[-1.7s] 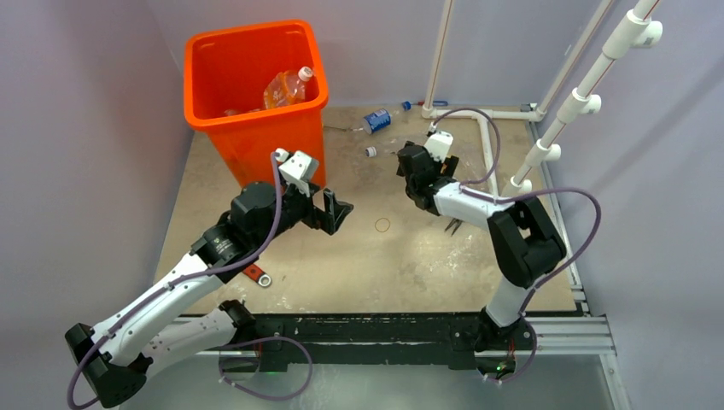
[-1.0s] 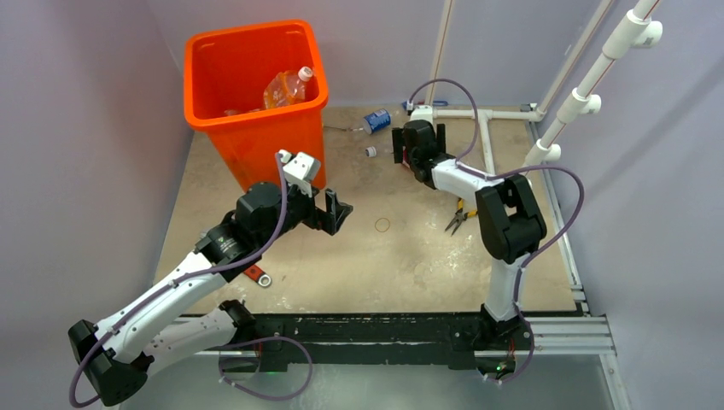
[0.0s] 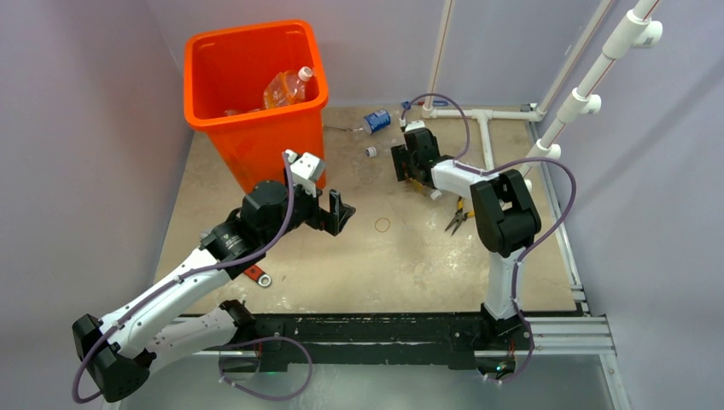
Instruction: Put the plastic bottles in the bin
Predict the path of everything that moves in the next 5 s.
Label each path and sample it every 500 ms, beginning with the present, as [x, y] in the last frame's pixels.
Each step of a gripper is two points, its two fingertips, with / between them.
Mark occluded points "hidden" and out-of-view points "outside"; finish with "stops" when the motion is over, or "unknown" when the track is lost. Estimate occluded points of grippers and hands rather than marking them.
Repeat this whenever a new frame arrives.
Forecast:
plastic bottle with red and gold label: [417, 178] [407, 178] [396, 179] [388, 184] [385, 187] [378, 187] [373, 186] [383, 191] [380, 178] [371, 180] [367, 186]
robot's left gripper: [324, 191]/[353, 208] [323, 192]/[353, 208] [338, 197]/[363, 216] [366, 206]/[376, 233] [365, 206]/[376, 234] [366, 208]/[376, 233] [371, 218]/[375, 236] [373, 224]/[375, 233] [352, 194]/[357, 205] [329, 191]/[336, 204] [332, 188]/[336, 202]
robot's right gripper: [404, 171]/[429, 165] [403, 166]/[426, 162] [387, 173]/[402, 167] [383, 185]/[387, 180] [381, 185]/[381, 179] [379, 189]/[375, 177] [374, 188]/[369, 176] [376, 191]/[372, 178] [445, 187]/[456, 158] [429, 175]/[453, 156] [392, 178]/[416, 163]

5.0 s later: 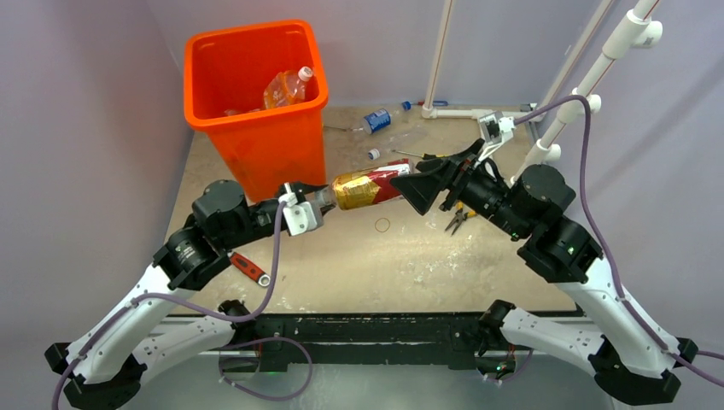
plastic bottle with red and gold label: [368, 186] [363, 187] [363, 191] [370, 194] [406, 194] [442, 189] [448, 188] [433, 187] [435, 187] [434, 186] [386, 130]
robot's left gripper: [331, 188]/[336, 202] [324, 188]/[329, 202] [325, 192]/[330, 206] [325, 192]/[330, 207] [309, 167]/[334, 213] [361, 160]/[366, 187] [364, 147]/[351, 171] [382, 149]/[375, 164] [392, 156]/[389, 163] [396, 152]/[394, 159] [374, 118]/[379, 128]
robot's right gripper: [391, 177]/[416, 163] [396, 178]/[419, 164] [383, 190]/[399, 174] [384, 190]/[390, 178] [442, 205]/[447, 181] [465, 210]/[473, 184] [459, 207]/[467, 181] [448, 207]/[454, 183] [451, 207]/[456, 184] [448, 208]/[454, 185] [448, 201]/[461, 171]

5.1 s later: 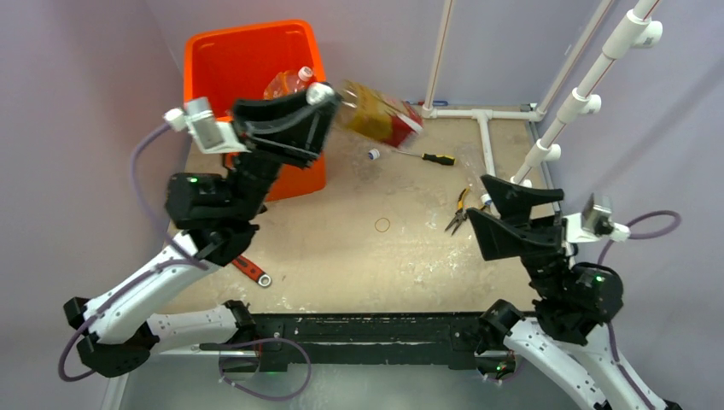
plastic bottle with red and gold label: [371, 113] hidden hidden hidden hidden [255, 100] stops
robot's left gripper: [330, 83]/[339, 93] outside [223, 43]/[236, 40] [217, 37]/[263, 26] [300, 98]/[336, 109] [309, 164]/[336, 181] [309, 179]/[335, 193] [302, 184]/[330, 195] stops
robot's right gripper: [468, 203]/[481, 173] [442, 212]/[459, 192] [433, 209]/[453, 194] [419, 197]/[447, 193] [410, 191]/[443, 194] [421, 169]/[453, 177] [435, 167]/[467, 171] [455, 172]/[486, 176] [465, 176]/[495, 183] [458, 185]/[482, 190] [459, 183]/[475, 187]

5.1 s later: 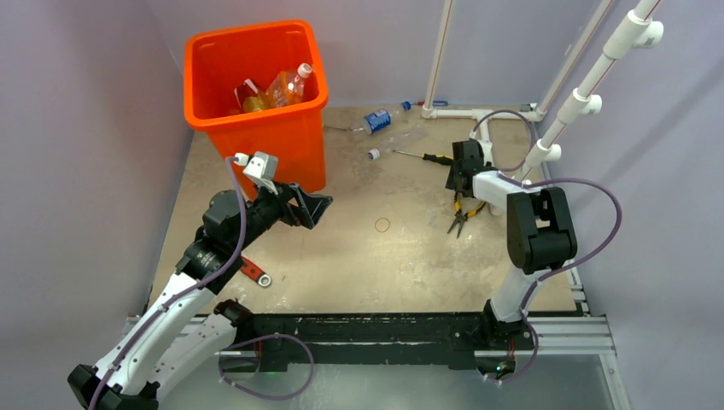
large clear plastic bottle: [469, 173] [469, 172] [407, 134] [368, 177] [371, 180] [372, 181] [371, 182] [370, 182] [292, 82] [264, 32] [253, 43]
robot's left gripper: [302, 186]/[330, 197] [303, 186]/[331, 197] [302, 185]/[330, 194] [313, 157]/[333, 174] [353, 158]/[359, 178] [375, 172]/[374, 197] [377, 170]/[381, 189] [378, 173]/[381, 186] [286, 61]/[306, 77] [245, 27]/[269, 27] [240, 48]/[261, 47]
robot's right gripper: [458, 184]/[475, 189] [458, 185]/[468, 188] [410, 174]/[421, 173] [389, 222]/[395, 213] [392, 225]/[397, 215] [386, 226]/[391, 215] [384, 230]/[389, 220] [381, 243]/[393, 213] [412, 224]/[432, 192] [395, 221]/[418, 200] [393, 228]/[417, 211]

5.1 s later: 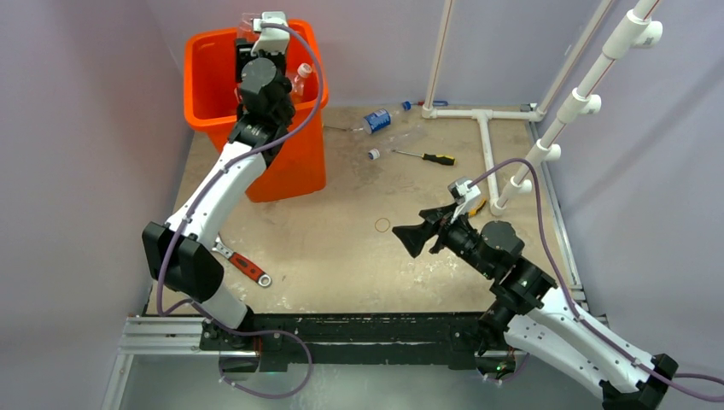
large clear plastic bottle: [251, 45] [243, 62] hidden [239, 92] [255, 95] [275, 100] stops
slim clear plastic bottle with white cap: [397, 143] [397, 143] [397, 143] [397, 143] [397, 143] [399, 139] [401, 134] [398, 132] [397, 132] [399, 144] [379, 162]
robot's left gripper: [239, 49]/[260, 49] [226, 58]/[268, 55] [252, 66]/[302, 73] [299, 148]/[332, 170] [304, 165]/[334, 186] [304, 167]/[333, 188] [305, 169]/[334, 190] [306, 171]/[334, 192] [306, 171]/[335, 192] [306, 172]/[334, 192] [302, 167]/[330, 182]
robot's right gripper: [394, 227]/[419, 212] [401, 219]/[427, 214] [389, 199]/[417, 201] [403, 150]/[425, 165] [399, 135]/[416, 153] [402, 132]/[417, 151] [395, 133]/[411, 152] [381, 136]/[396, 151] [380, 139]/[389, 149] [385, 154]/[394, 162] [366, 181]/[378, 181]

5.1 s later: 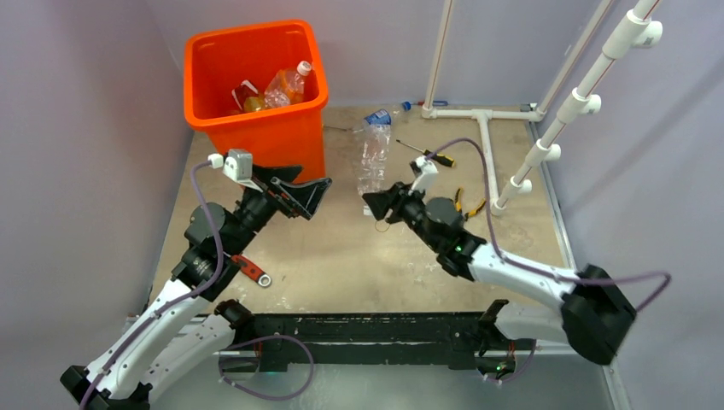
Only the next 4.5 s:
slim clear plastic bottle with white cap: [373, 165] [382, 191] [384, 207] [379, 211] [371, 186] [355, 137] hidden hidden hidden [274, 63]
robot's left gripper: [303, 165]/[330, 177] [343, 150]/[362, 167] [380, 175]/[382, 207] [388, 196]/[389, 210] [388, 194]/[389, 197] [306, 66]/[310, 68] [240, 13]/[245, 13] [243, 44]/[247, 43] [235, 52]/[274, 47] [190, 13]/[239, 5]
robot's right gripper: [366, 193]/[379, 190] [393, 228]/[401, 215] [384, 240]/[391, 224] [381, 244]/[388, 229] [383, 253]/[395, 220] [414, 236]/[428, 209] [403, 238]/[420, 218] [403, 237]/[422, 218] [403, 236]/[423, 219] [397, 229]/[419, 216]

